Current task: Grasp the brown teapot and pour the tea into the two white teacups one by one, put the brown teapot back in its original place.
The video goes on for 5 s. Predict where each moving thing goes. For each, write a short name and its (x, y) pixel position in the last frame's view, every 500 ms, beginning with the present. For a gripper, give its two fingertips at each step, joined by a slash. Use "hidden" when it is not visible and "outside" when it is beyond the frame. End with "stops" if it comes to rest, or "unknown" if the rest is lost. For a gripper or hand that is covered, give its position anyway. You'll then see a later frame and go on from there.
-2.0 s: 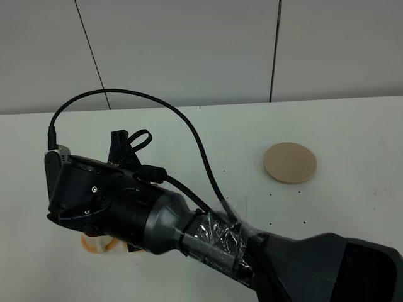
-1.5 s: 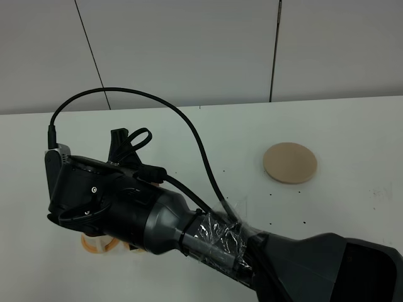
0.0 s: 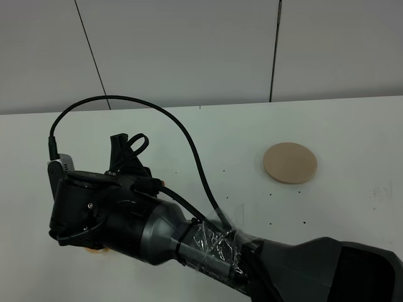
brown teapot: (123, 198) (123, 198) (123, 198) hidden hidden (94, 183) (101, 187) (110, 192) (128, 191) (146, 188) (153, 199)
black robot gripper: (147, 194)/(145, 184) (147, 194)/(145, 184) (146, 194)/(145, 185) (142, 195)/(141, 186) (134, 196)/(134, 187) (125, 197)/(128, 188) (127, 201)/(131, 192) (136, 206)/(140, 197) (152, 206)/(157, 197) (169, 205)/(174, 196) (176, 217)/(181, 208)

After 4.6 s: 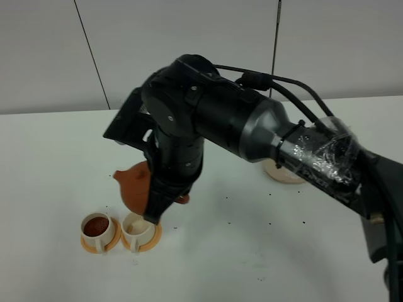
brown teapot: (149, 188) (154, 200) (158, 212) (165, 219) (174, 218) (177, 212) (174, 210) hidden hidden hidden (171, 204)
black robot gripper: (171, 204)/(176, 196) (177, 218)/(182, 210) (182, 232)/(188, 224) (189, 239)/(194, 231) (199, 237)/(203, 228) (203, 228)/(205, 219) (203, 219)/(203, 210) (202, 206)/(201, 197) (200, 201)/(199, 193) stops

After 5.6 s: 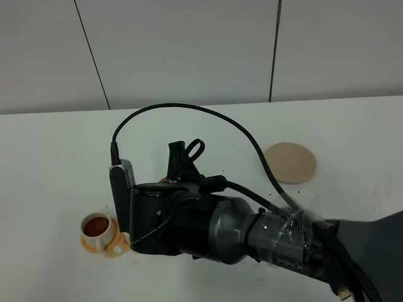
brown teapot: (177, 201) (176, 199) (173, 197) (168, 197) (166, 198) (166, 198) (166, 197) (167, 196) (167, 195) (165, 198) (166, 201)
black robot gripper: (203, 196)/(201, 187) (202, 194)/(200, 185) (199, 192)/(196, 184) (193, 192)/(191, 183) (191, 192)/(189, 183) (191, 192)/(189, 183) (192, 192)/(189, 183) (192, 191)/(189, 182) (191, 189)/(189, 181) (190, 191)/(186, 182) (190, 194)/(186, 186)

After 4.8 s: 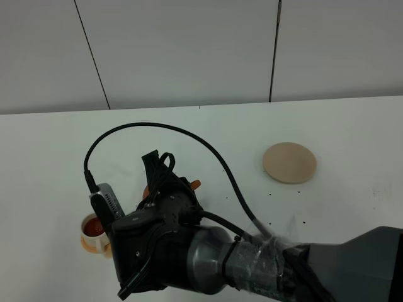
brown teapot: (166, 201) (167, 200) (162, 196) (156, 192) (155, 200) (154, 208) (149, 218) (144, 219) (155, 210) (211, 169) (257, 137)
black robot gripper: (190, 194)/(185, 186) (191, 193)/(187, 185) (186, 189)/(182, 181) (180, 186)/(177, 177) (182, 201)/(182, 192) (184, 216)/(187, 206) (181, 227)/(185, 217) (177, 229)/(181, 219) (187, 220)/(191, 211) (238, 181)/(243, 173) (281, 151)/(286, 144)

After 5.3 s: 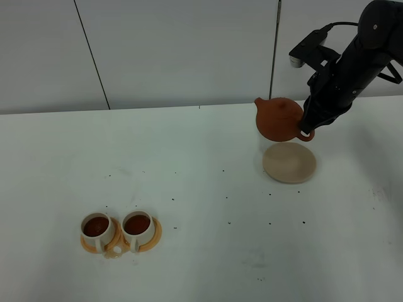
brown teapot: (282, 120) (281, 132) (287, 147) (291, 153) (292, 152) (292, 155) stops
black robot gripper: (305, 133)/(310, 128) (300, 149)/(306, 143) (304, 168)/(310, 161) (308, 177)/(314, 170) (309, 178)/(314, 170) (308, 180)/(313, 173) (308, 181)/(313, 174) (307, 180)/(316, 173) (306, 181)/(322, 174) (315, 136)/(337, 132) outside

